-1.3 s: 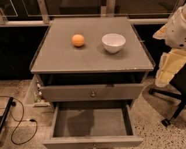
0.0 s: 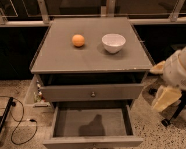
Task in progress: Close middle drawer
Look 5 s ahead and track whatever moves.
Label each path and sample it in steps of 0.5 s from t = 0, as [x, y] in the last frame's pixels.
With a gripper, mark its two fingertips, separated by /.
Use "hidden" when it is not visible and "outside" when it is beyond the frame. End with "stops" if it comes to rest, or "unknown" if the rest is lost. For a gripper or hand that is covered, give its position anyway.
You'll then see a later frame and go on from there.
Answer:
robot gripper with yellow fingers: [150, 71]/[155, 110] [149, 102]/[150, 116] [148, 114]/[148, 119] [143, 120]/[143, 125] [136, 131]/[137, 136] [133, 136]/[132, 140] [131, 136]/[131, 141] [127, 139]/[126, 143] [122, 140]/[121, 144] [119, 142]/[118, 146] [117, 143]/[116, 147]

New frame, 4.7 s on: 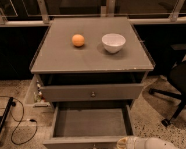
gray wooden drawer with metal knob: [93, 126] [93, 126] [93, 126] [93, 125] [92, 123] [93, 117] [93, 116] [93, 112] [92, 109] [92, 107] [92, 107]
robot gripper with yellow fingers: [118, 143]/[117, 146] [116, 144]/[116, 147] [116, 144]/[115, 148] [116, 143]/[116, 148] [117, 139]/[119, 148] [116, 135]/[118, 146] [112, 134]/[117, 139] [113, 131]/[116, 135] [115, 128]/[115, 131] [115, 128]/[115, 131] [115, 123]/[115, 131]

